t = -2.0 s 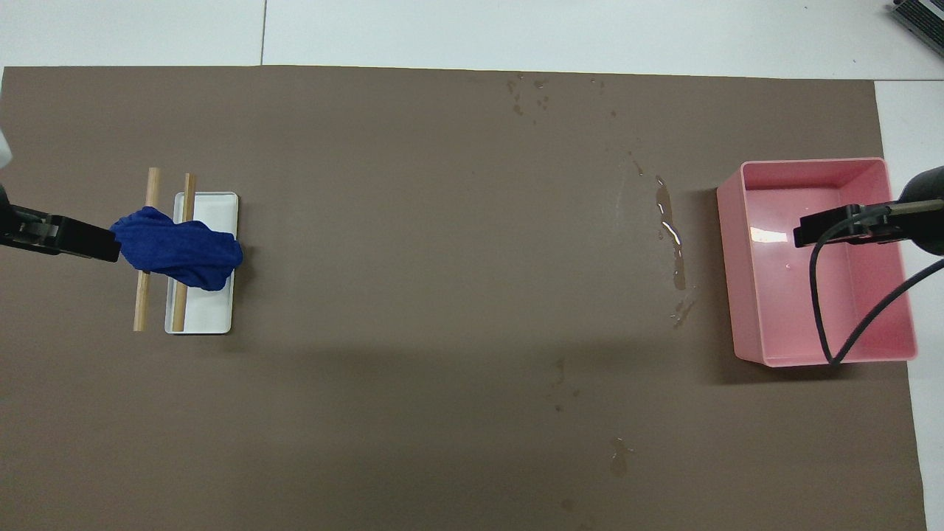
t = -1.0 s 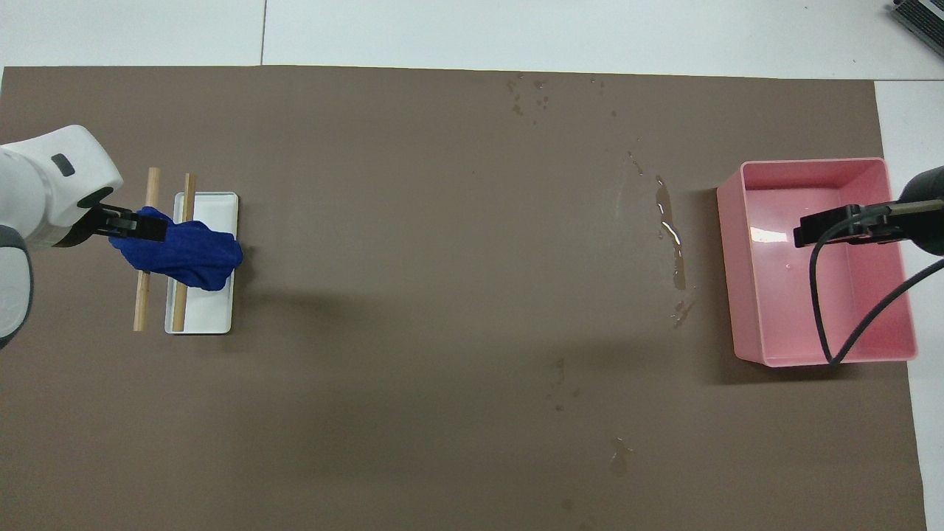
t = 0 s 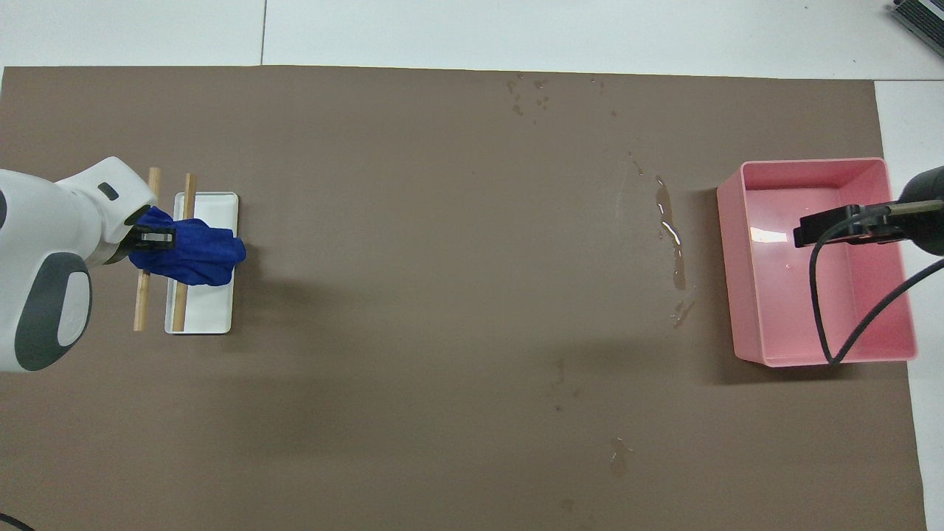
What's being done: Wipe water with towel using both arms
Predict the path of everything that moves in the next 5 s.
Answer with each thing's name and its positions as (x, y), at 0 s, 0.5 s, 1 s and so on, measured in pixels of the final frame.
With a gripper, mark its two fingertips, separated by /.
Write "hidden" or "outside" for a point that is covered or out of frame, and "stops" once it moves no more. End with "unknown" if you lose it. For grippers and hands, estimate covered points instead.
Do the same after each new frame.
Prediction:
blue towel: (183, 248) (178, 247) (209, 238) (303, 227) (398, 214) (483, 209) (552, 221) (583, 239) stops
robot's left gripper: (164, 239)/(125, 237) (146, 236)/(131, 236) (172, 223)/(160, 230) (281, 208)/(277, 222) (369, 189)/(369, 206) (457, 186)/(461, 203) (527, 203)/(533, 220) (568, 226)/(574, 243) (573, 231)/(579, 248) (573, 231)/(579, 248) (544, 196)/(566, 254)
robot's right gripper: (877, 234)/(800, 238) (876, 234)/(799, 238) (876, 234)/(799, 238) (873, 234)/(795, 238) (828, 250)/(759, 230) (721, 241)/(682, 178) (639, 247)/(626, 169) (583, 265)/(574, 187) (581, 272)/(569, 205) (574, 251)/(569, 230) (571, 261)/(565, 246)

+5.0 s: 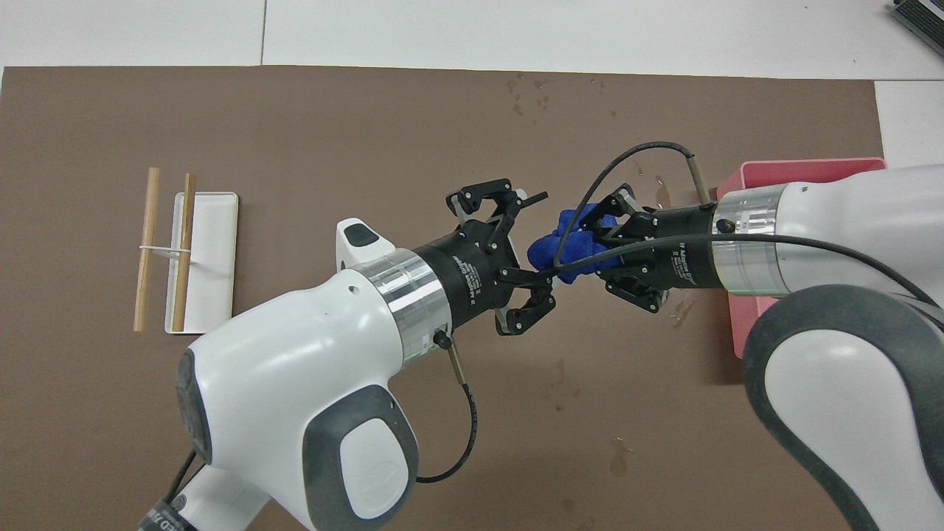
blue towel: (578, 245) (636, 291) (713, 306) (691, 288) (668, 284) (665, 265) (669, 223) (665, 186) (659, 173) (654, 173) (633, 173)
robot's left gripper: (540, 194)/(564, 254) (378, 114)/(407, 193) (338, 162)/(314, 231) (307, 221)/(242, 251) (197, 240)/(120, 242) (138, 248)/(58, 245) (144, 244)/(65, 240) (126, 248)/(44, 246) stops
robot's right gripper: (572, 263)/(565, 247) (640, 308)/(626, 304) (725, 316)/(711, 320) (706, 299)/(694, 304) (683, 298)/(672, 302) (685, 269)/(675, 275) (691, 225)/(680, 232) (687, 191)/(677, 198) (682, 178)/(672, 185) (677, 180)/(667, 185) (650, 187)/(639, 192)

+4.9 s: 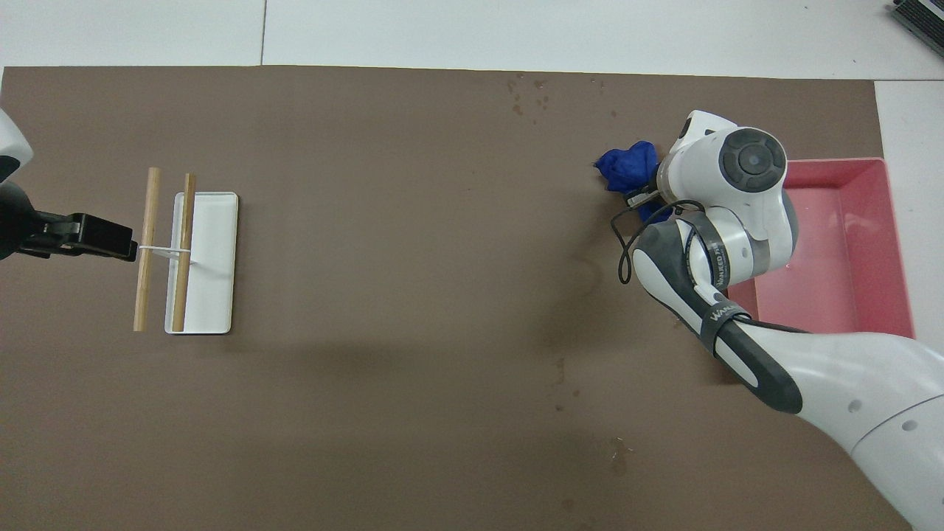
blue towel: (631, 174) (649, 168) (670, 170) (744, 184) (866, 209) (842, 231) (826, 255) (799, 270) stops
robot's right gripper: (652, 186)/(642, 191) (674, 181)/(662, 186) (694, 184)/(682, 190) (773, 193)/(759, 200) (894, 215)/(881, 224) (865, 243)/(853, 251) (867, 251)/(844, 266) (895, 222)/(839, 255) outside/(876, 244) (915, 257)/(837, 281) (921, 282)/(844, 301)

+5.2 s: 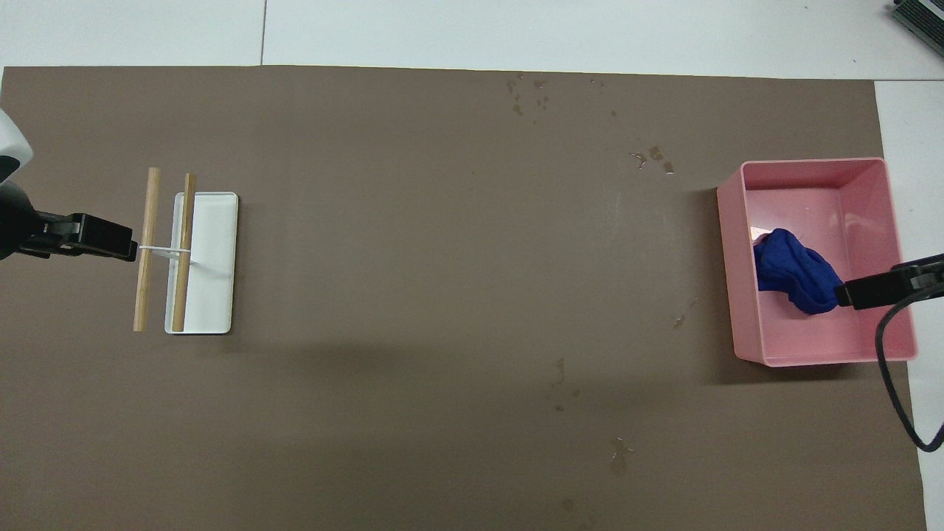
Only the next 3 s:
robot's right gripper: (920, 277)/(843, 295) (933, 235)/(853, 251) (927, 237)/(849, 253) (942, 240)/(863, 254) (940, 241)/(862, 255) outside/(867, 254) outside/(872, 239)

